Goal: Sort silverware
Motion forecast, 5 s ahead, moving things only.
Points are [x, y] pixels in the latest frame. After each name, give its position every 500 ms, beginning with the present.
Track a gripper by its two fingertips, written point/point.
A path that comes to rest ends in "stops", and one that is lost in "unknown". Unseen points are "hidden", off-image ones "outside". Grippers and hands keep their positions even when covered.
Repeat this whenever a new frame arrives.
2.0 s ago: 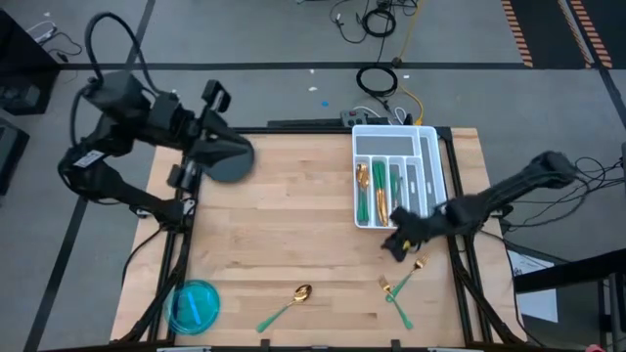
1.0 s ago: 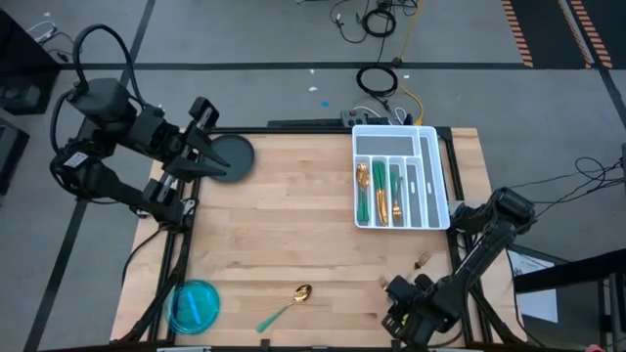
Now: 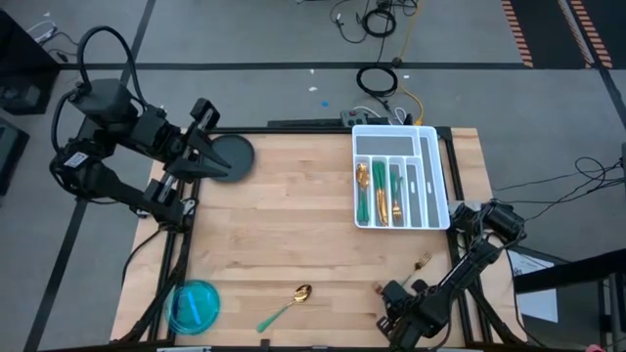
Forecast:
gold fork with green handle: [393, 306] [387, 286] [399, 226] [403, 190] [402, 170] [398, 157] [391, 156] [385, 155] [385, 154] [379, 148] [377, 146]
robot's left gripper: [232, 168]/[228, 175] [234, 170]/[230, 178] [233, 168]/[229, 175] [268, 148]/[268, 155] [348, 148]/[348, 153] [379, 149]/[378, 152] [381, 145]/[380, 148] [379, 162]/[377, 168] [377, 139]/[376, 148] [378, 138]/[377, 146] [377, 133]/[377, 134]
robot's right gripper: [395, 312]/[395, 312] [387, 290]/[387, 290] [398, 216]/[398, 216] [406, 197]/[406, 197] [403, 162]/[403, 162] [399, 152]/[399, 152] [387, 149]/[387, 149] [382, 150]/[382, 150] [382, 149]/[382, 149] [375, 148]/[375, 148] [376, 145]/[376, 145]

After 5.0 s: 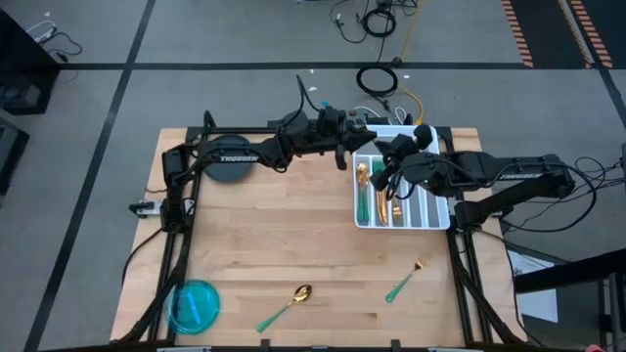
gold fork with green handle: [377, 146] [378, 148] [379, 150] [383, 153] [388, 152] [397, 160] [399, 179] [397, 198] stops
robot's left gripper: [377, 133]/[377, 134] [378, 124]/[379, 125] [383, 149]/[383, 150] [386, 158]/[386, 158] [376, 148]/[376, 153] [358, 135]/[359, 142] [307, 120]/[307, 129] [249, 117]/[250, 126] [225, 118]/[227, 128] [208, 121]/[210, 131] [188, 125]/[191, 134]
robot's right gripper: [376, 145]/[376, 145] [384, 142]/[389, 138] [372, 157]/[377, 143] [369, 157]/[370, 152] [381, 145]/[381, 145] [390, 136]/[390, 136] [390, 186]/[390, 186] [390, 207]/[390, 207] [400, 208]/[400, 208] [395, 204]/[395, 204] [393, 195]/[393, 195]

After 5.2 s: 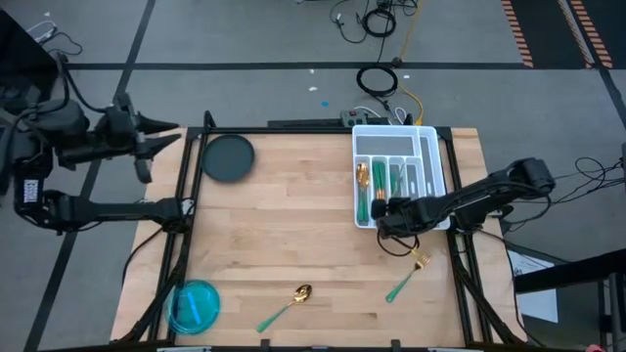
gold fork with green handle: [407, 279] [407, 279] [407, 279] [407, 279] [407, 279] [407, 279] [407, 279] [398, 284] [398, 267] [393, 236] [382, 208]
robot's left gripper: [183, 125]/[185, 134] [181, 127]/[184, 136] [181, 126]/[184, 136] [182, 129]/[184, 137] [199, 125]/[198, 132] [229, 127]/[229, 135] [247, 129]/[247, 137] [247, 129]/[247, 137] [267, 130]/[268, 137] [335, 148]/[333, 154] [366, 184]/[363, 187]
robot's right gripper: [390, 199]/[390, 199] [392, 205]/[392, 205] [397, 208]/[391, 205] [404, 207]/[401, 197] [419, 258]/[426, 250] [424, 258]/[438, 253] [421, 255]/[435, 251] [418, 263]/[424, 261] [416, 253]/[416, 253] [418, 212]/[419, 212] [405, 186]/[405, 186]

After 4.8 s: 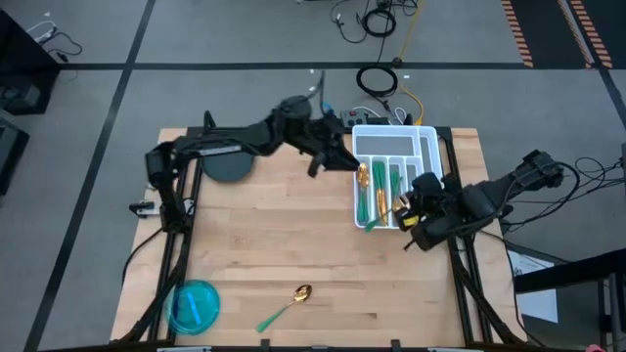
gold fork with green handle: [386, 213] [377, 201] hidden [385, 171] [399, 196] [400, 200] [398, 199] [397, 198] [395, 196] stops
robot's left gripper: [359, 165]/[357, 169] [373, 188]/[370, 192] [367, 175]/[364, 178] [344, 181]/[338, 183] [318, 170]/[309, 173] [234, 142]/[223, 148] [208, 128]/[198, 137] [220, 129]/[211, 137] [245, 141]/[239, 149] [248, 137]/[242, 145] [251, 133]/[247, 141]
robot's right gripper: [409, 194]/[409, 194] [393, 181]/[393, 181] [402, 147]/[402, 147] [380, 166]/[380, 166] [392, 201]/[392, 201] [396, 212]/[396, 212] [390, 213]/[390, 213] [389, 213]/[389, 213] [390, 216]/[390, 216] [400, 212]/[400, 212] [410, 216]/[403, 212]

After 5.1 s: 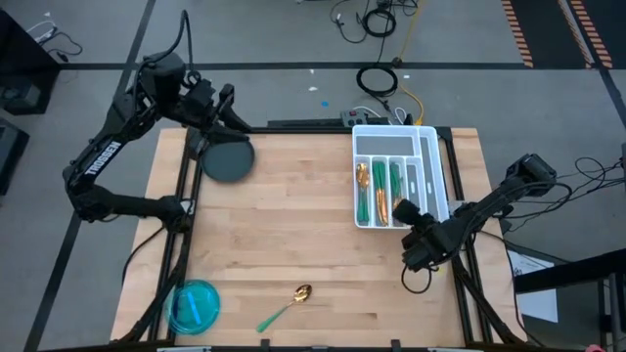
gold spoon with green handle: [285, 308] [285, 308] [285, 308] [285, 308] [285, 308] [285, 308] [285, 308] [285, 308] [282, 309] [322, 267] [350, 199]
robot's left gripper: [253, 131]/[249, 139] [268, 164]/[269, 168] [299, 233]/[298, 239] [306, 254]/[304, 260] [307, 277]/[305, 282] [309, 285]/[306, 290] [309, 286]/[306, 290] [306, 289]/[303, 295] [303, 294]/[303, 294] [336, 245]/[336, 245] [351, 162]/[351, 162]
robot's right gripper: [413, 215]/[406, 210] [409, 217]/[411, 203] [409, 242]/[411, 228] [402, 264]/[404, 250] [399, 268]/[400, 254] [397, 270]/[399, 256] [397, 270]/[399, 256] [397, 270]/[399, 256] [397, 270]/[399, 256] [394, 262]/[398, 249] [398, 261]/[402, 248]

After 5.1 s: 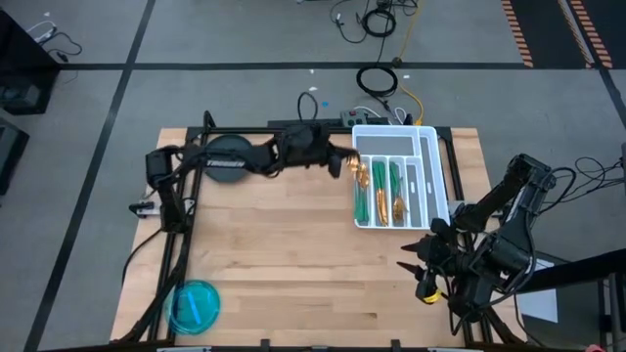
robot's left gripper: [352, 151]/[352, 151] [365, 151]/[365, 151] [361, 163]/[361, 163] [359, 162]/[360, 164] [370, 154]/[371, 156] [299, 75]/[298, 81] [253, 154]/[249, 160] [243, 177]/[239, 181] [241, 181]/[238, 185] [251, 196]/[250, 200] [264, 213]/[264, 217]
robot's right gripper: [398, 261]/[402, 248] [399, 257]/[404, 244] [400, 258]/[404, 244] [400, 257]/[405, 244] [403, 249]/[407, 235] [448, 180]/[448, 166] [444, 210]/[442, 195] [477, 237]/[470, 228] [475, 249]/[468, 243] [460, 269]/[455, 265] [415, 228]/[414, 223]

